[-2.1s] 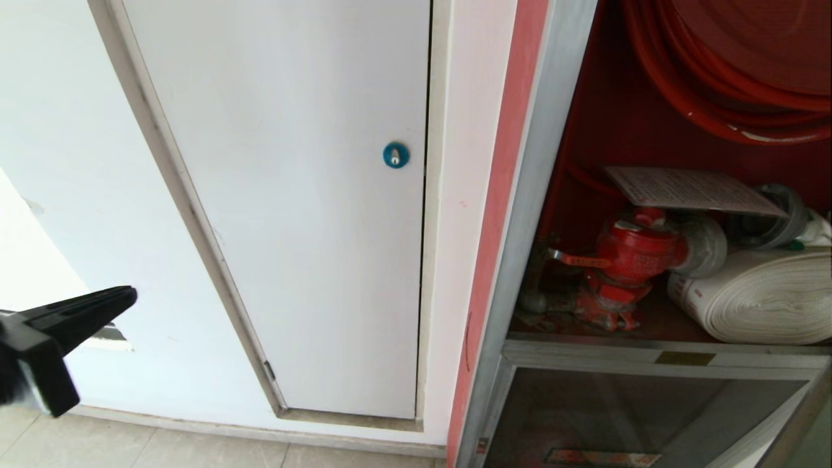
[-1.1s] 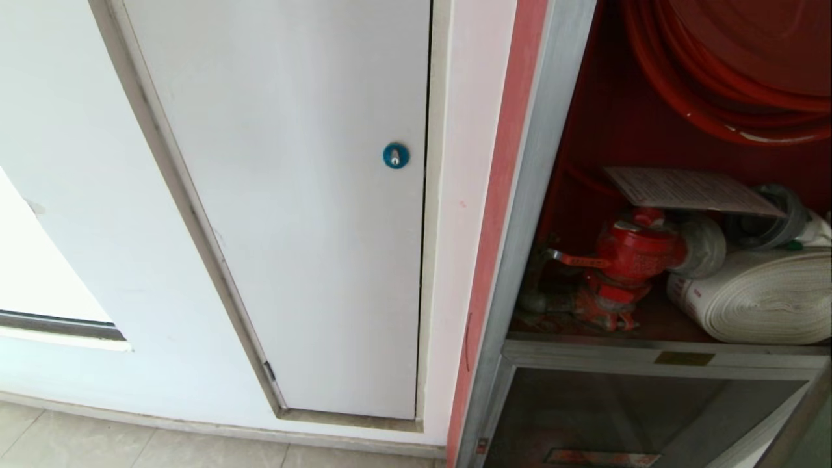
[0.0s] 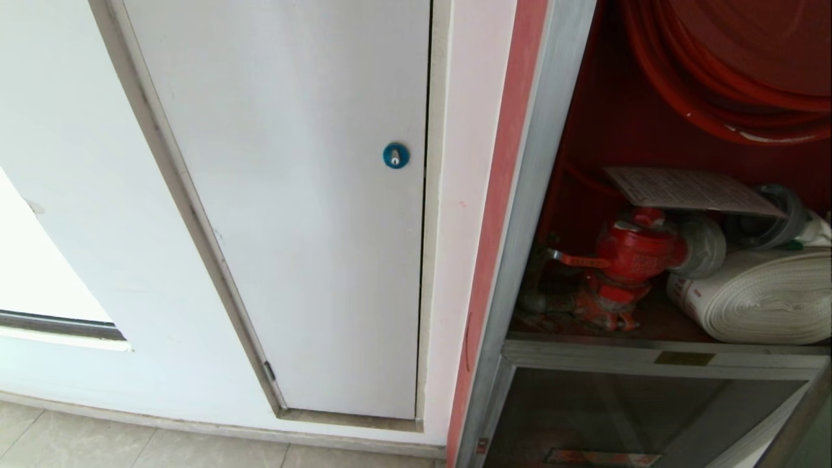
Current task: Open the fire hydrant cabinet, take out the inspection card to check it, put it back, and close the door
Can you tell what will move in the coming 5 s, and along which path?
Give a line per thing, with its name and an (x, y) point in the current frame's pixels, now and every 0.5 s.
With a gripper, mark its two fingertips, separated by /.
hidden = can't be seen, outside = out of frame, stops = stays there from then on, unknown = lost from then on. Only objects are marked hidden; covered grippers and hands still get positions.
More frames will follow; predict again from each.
metal-framed glass cabinet door: (809, 432) (808, 431) (800, 422) (759, 350) (733, 184) (701, 145) (691, 139) stops

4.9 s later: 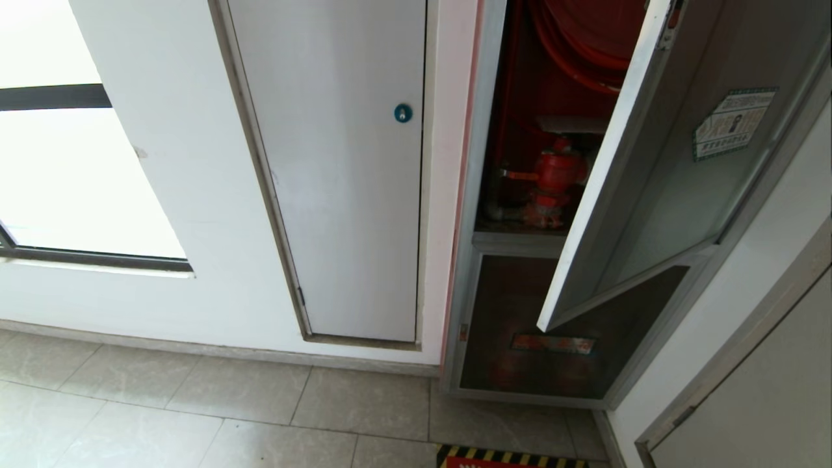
right gripper: outside outside outside outside outside (665, 120)/(668, 112) (611, 122)/(615, 114) (596, 100)/(600, 92) (585, 92)/(589, 85) (583, 88)/(587, 81) (577, 92)/(581, 85)

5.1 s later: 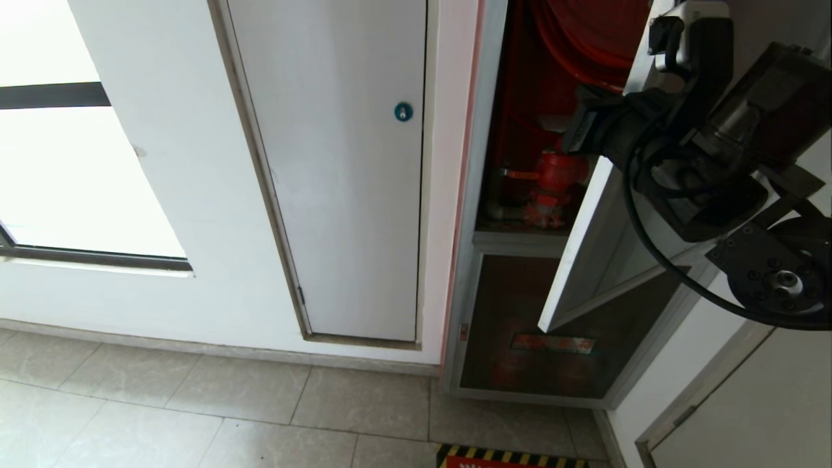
metal-framed glass cabinet door: (688, 138) (688, 138) (688, 138) (689, 138) (692, 139) (700, 142) (710, 147) (719, 154) (727, 161) (730, 176) (734, 204)
right gripper: (576, 92)/(580, 86) (577, 92)/(581, 86) (582, 92)/(586, 86) (588, 92)/(592, 85) (596, 91)/(600, 85) (606, 93)/(610, 86) (621, 99)/(625, 91) (641, 100)/(644, 93) (656, 104)/(660, 96) (675, 106)/(679, 99) (696, 120)/(700, 112)

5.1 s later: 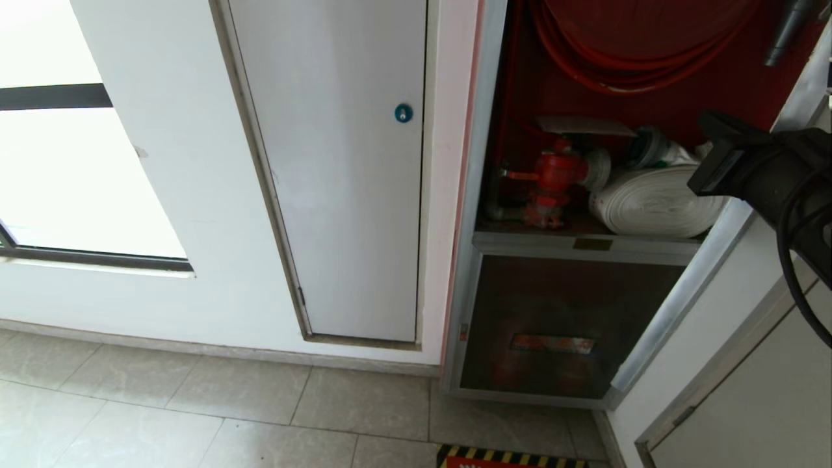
metal-framed glass cabinet door: (734, 208) (747, 221) (757, 227) (763, 234) (766, 238) (768, 240) (773, 246) (778, 253) (782, 259) (786, 264) (790, 266)
right gripper: (699, 122)/(703, 114) (716, 128)/(720, 120) (734, 136)/(739, 128) (751, 150)/(756, 143) (766, 163)/(772, 155) (778, 171)/(784, 163) (788, 166)/(794, 159) (794, 160)/(799, 152) outside outside outside

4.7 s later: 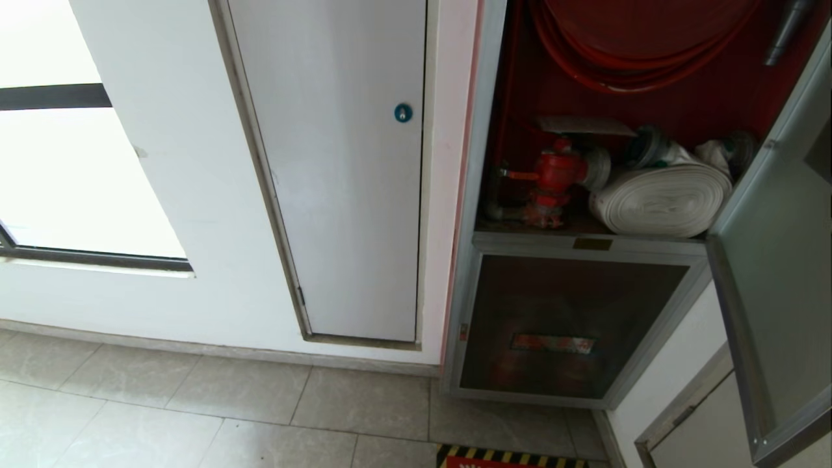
metal-framed glass cabinet door: (788, 266) (791, 266) (793, 257) (793, 246) (793, 238) stops

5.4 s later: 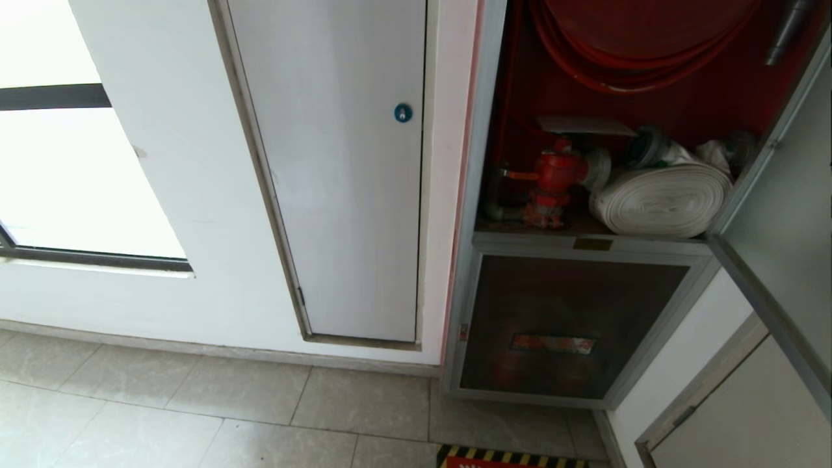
metal-framed glass cabinet door: (793, 233) (793, 233) (793, 234) (793, 236) (796, 245) (809, 277) (818, 300) hidden hidden hidden hidden

